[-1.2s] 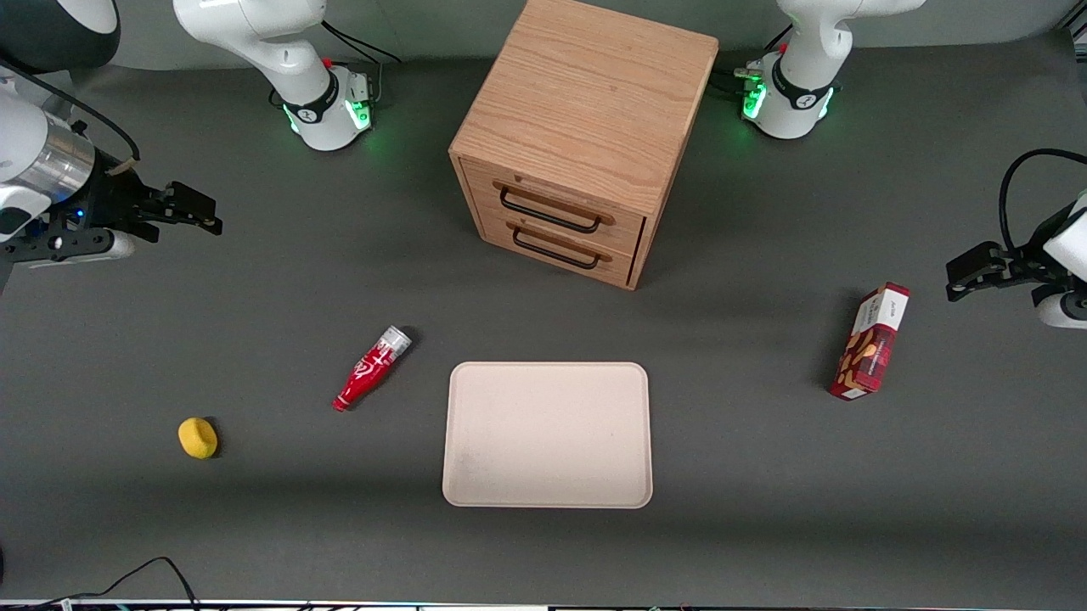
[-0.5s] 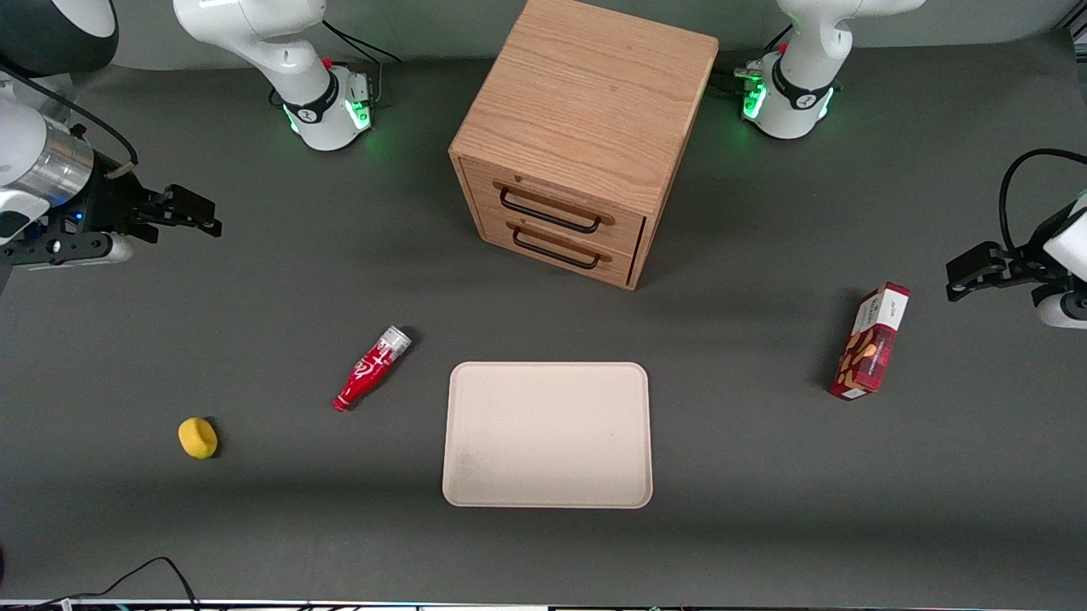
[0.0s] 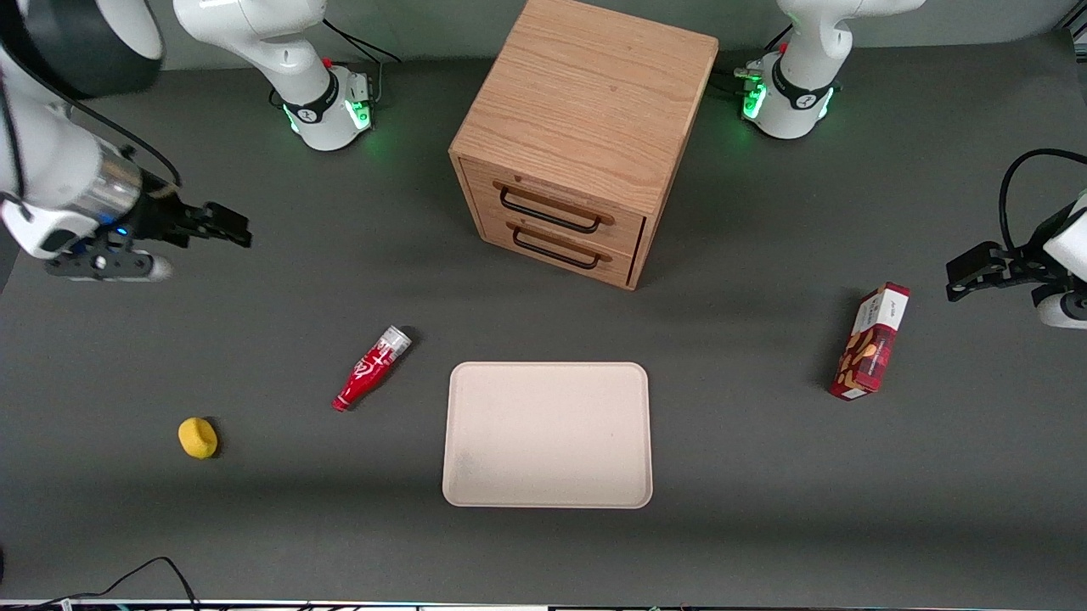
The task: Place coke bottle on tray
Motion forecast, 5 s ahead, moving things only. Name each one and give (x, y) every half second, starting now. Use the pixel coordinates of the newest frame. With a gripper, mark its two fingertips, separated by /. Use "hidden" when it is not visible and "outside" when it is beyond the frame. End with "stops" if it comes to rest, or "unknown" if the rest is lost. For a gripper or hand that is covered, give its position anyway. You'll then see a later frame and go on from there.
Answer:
red coke bottle: (372, 367) (372, 367) (372, 367) (372, 367) (372, 367) (345, 350) (300, 320) (255, 291) (329, 340) (412, 398) (453, 429)
gripper: (191, 242)/(248, 242) (291, 317)/(335, 337) (347, 349)/(382, 374) (353, 355)/(385, 382) (361, 352)/(393, 378) (369, 359)/(388, 374) (337, 344)/(359, 360) (249, 275)/(279, 291) (292, 317)/(324, 328) (409, 397)/(439, 397) (444, 419)/(472, 416)

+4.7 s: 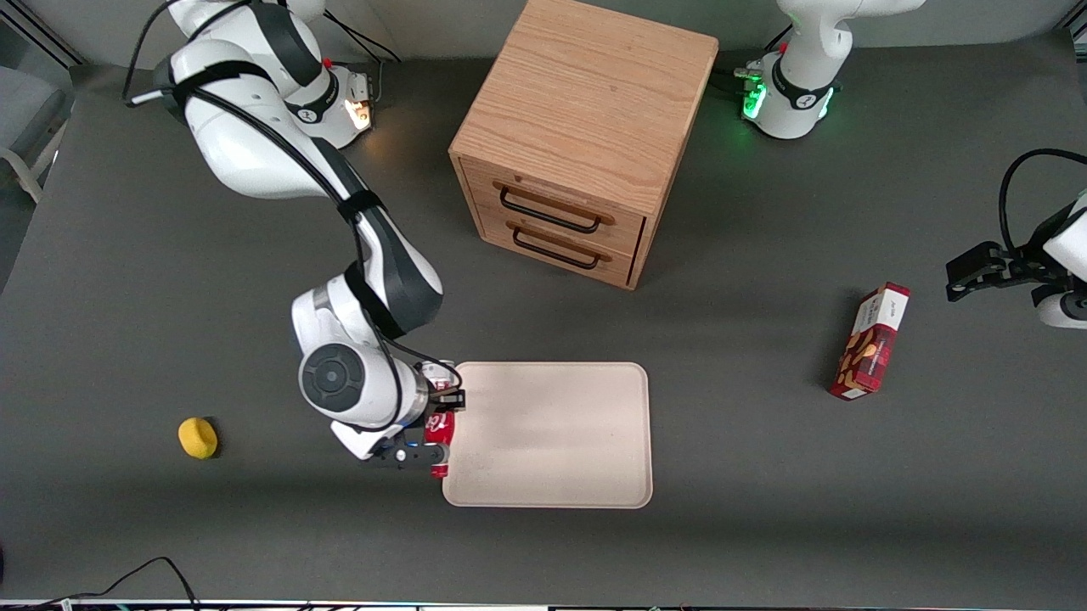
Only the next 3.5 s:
red coke bottle: (440, 419) (460, 435) stops
gripper: (426, 409)/(455, 406) (445, 425)/(473, 424) (452, 427)/(479, 426) (438, 431)/(484, 430) (415, 421)/(464, 420) (282, 318)/(338, 316) (165, 214)/(228, 210) (175, 200)/(238, 194)

